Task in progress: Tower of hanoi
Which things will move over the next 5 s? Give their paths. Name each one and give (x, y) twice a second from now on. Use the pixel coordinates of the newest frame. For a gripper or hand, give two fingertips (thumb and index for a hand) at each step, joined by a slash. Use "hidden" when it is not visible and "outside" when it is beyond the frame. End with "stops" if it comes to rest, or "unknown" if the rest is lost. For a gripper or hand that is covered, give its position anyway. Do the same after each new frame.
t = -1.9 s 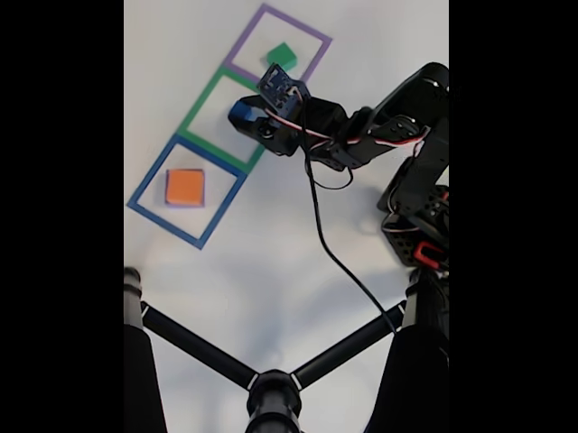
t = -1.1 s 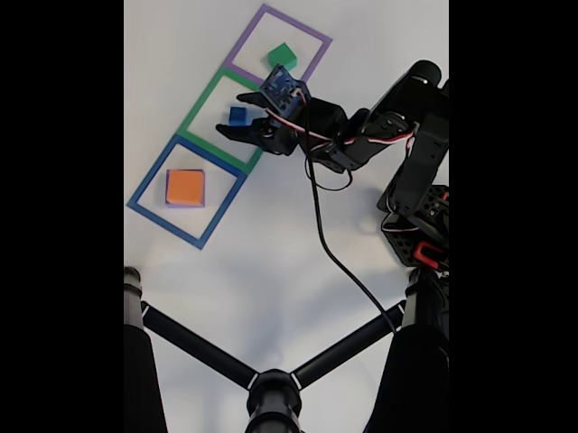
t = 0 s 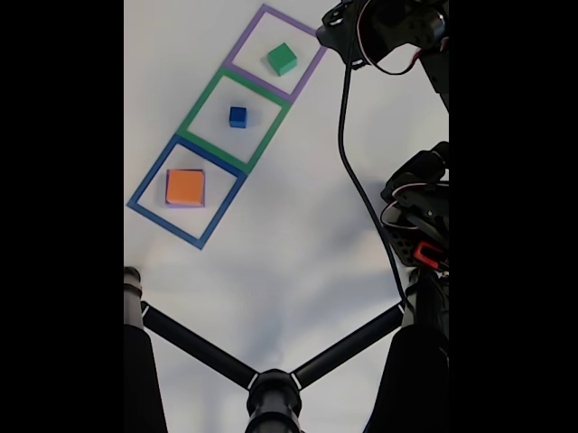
green block: (282, 59) (282, 59) (282, 59) (282, 59) (282, 59) (282, 59) (282, 59) (282, 59) (279, 50) (274, 35) (270, 53)
black robot gripper: (323, 21)/(317, 33) (335, 15)/(309, 40) (331, 33)/(287, 60) (321, 41)/(276, 68) (310, 45)/(267, 73) (300, 49)/(260, 77) (293, 51)/(258, 75) (292, 51)/(265, 68) (288, 41)/(266, 58) (281, 23)/(262, 46) (283, 39)/(259, 71)

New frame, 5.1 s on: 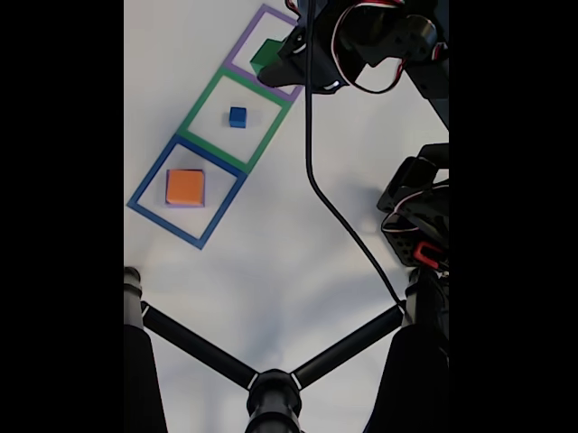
green block: (269, 59) (254, 106) (204, 147) (183, 165) (183, 176) (184, 180) stops
black robot gripper: (284, 43)/(258, 78) (265, 85)/(246, 126) (208, 128)/(196, 164) (185, 148)/(175, 180) (183, 160)/(175, 191) (183, 165)/(176, 195) (182, 165)/(173, 203) (169, 146)/(160, 185) (188, 88)/(183, 104) (262, 53)/(256, 67) (273, 57)/(246, 95)

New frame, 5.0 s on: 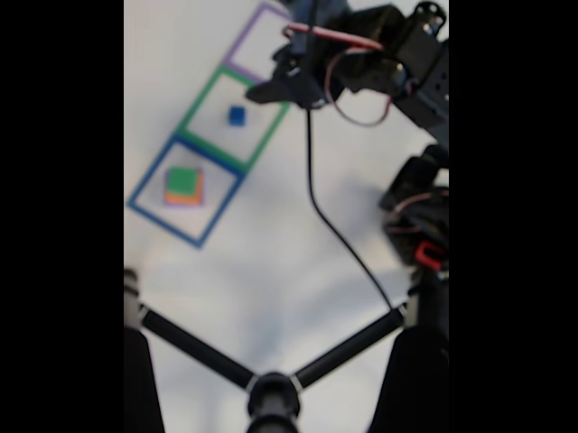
small blue cube: (238, 117) (238, 117) (238, 117) (238, 117) (238, 117) (238, 117) (238, 117) (238, 117) (238, 117) (236, 115) (230, 106)
black robot gripper: (273, 57)/(246, 95) (275, 86)/(244, 125) (270, 95)/(242, 133) (261, 99)/(235, 136) (253, 100)/(228, 137) (243, 98)/(218, 136) (240, 101)/(216, 137) (238, 104)/(218, 133) (236, 106)/(222, 126) (235, 104)/(225, 120) (230, 94)/(219, 112)

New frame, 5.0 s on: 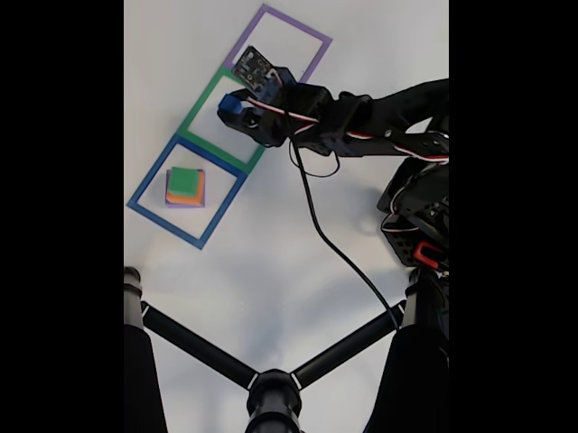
small blue cube: (230, 106) (230, 82) (258, 105) (226, 134) (191, 161) (185, 170) (181, 174) stops
black robot gripper: (230, 94)/(219, 112) (231, 73)/(221, 97) (261, 88)/(247, 123) (225, 119)/(216, 151) (188, 148)/(182, 174) (181, 159)/(175, 182) (177, 161)/(171, 186) (166, 158)/(159, 193) (163, 136)/(158, 166) (200, 113)/(197, 129) (249, 110)/(245, 125)

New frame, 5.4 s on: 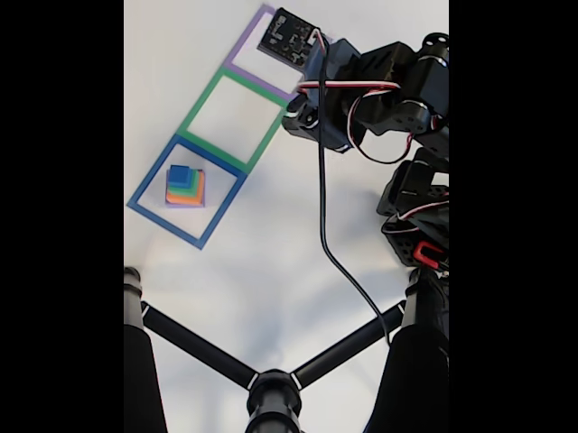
black robot gripper: (288, 108)/(284, 123) (307, 131)/(300, 140) (302, 145)/(299, 148) (298, 146)/(296, 149) stops

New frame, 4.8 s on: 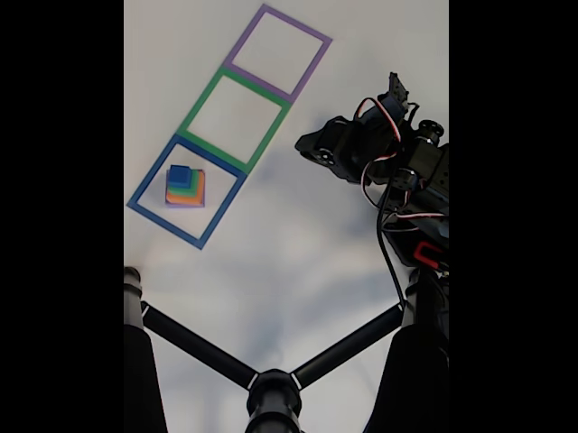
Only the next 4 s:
small blue cube: (180, 177) (180, 177) (179, 176) (178, 174) (177, 172) (177, 172) (173, 164) (220, 58) (264, 18)
green block: (184, 182) (184, 182) (183, 181) (181, 180) (180, 178) (180, 178) (176, 172) (222, 70) (264, 32)
orange block: (185, 187) (185, 187) (184, 186) (183, 185) (182, 184) (182, 184) (178, 178) (223, 80) (264, 43)
purple block: (185, 189) (185, 189) (185, 189) (185, 189) (185, 189) (185, 189) (180, 183) (223, 88) (263, 52)
human hand with bracelet: outside outside outside (205, 183)/(162, 184) (207, 180)/(157, 182) (211, 182)/(151, 183) (205, 180)/(156, 178) (247, 90)/(205, 77) (286, 55)/(245, 40)

